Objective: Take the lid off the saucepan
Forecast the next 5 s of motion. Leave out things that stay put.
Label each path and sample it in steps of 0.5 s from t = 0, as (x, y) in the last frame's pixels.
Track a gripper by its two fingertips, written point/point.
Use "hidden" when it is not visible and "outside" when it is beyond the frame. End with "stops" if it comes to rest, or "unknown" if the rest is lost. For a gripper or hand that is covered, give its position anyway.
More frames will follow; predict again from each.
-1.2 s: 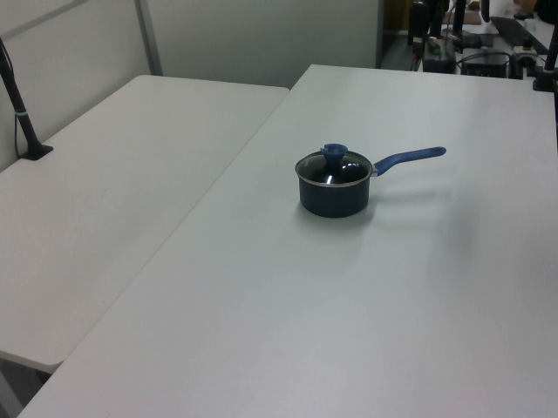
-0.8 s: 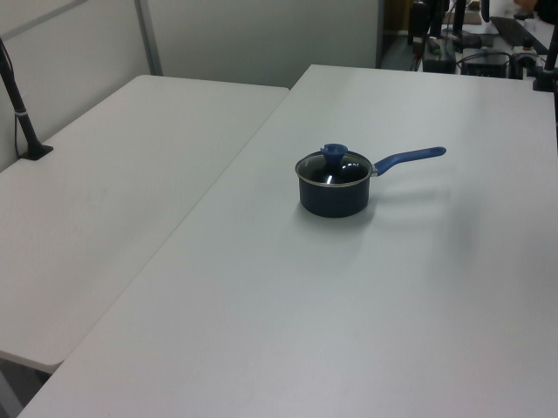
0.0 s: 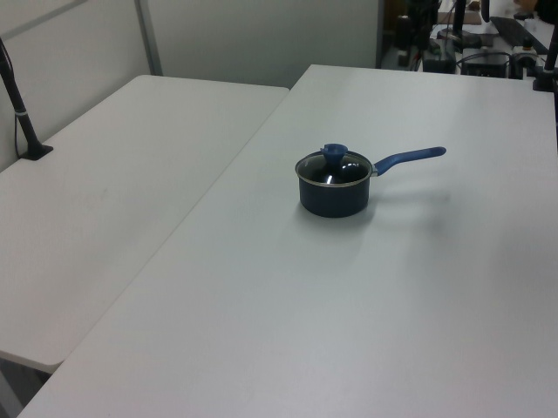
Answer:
glass lid with blue knob: (334, 166) (334, 166) (334, 166) (333, 167) (331, 167) (333, 161) (391, 136) (459, 179) (449, 210) (436, 213) (436, 213)
gripper: (423, 50)/(405, 66) (361, 105)/(336, 116) (345, 141)/(320, 153) (342, 148)/(318, 159) (341, 154)/(320, 164) (338, 148)/(321, 156) (400, 105)/(390, 116) (457, 163)/(454, 178) (445, 193)/(440, 208) (439, 187)/(431, 208) (428, 116)/(411, 135)

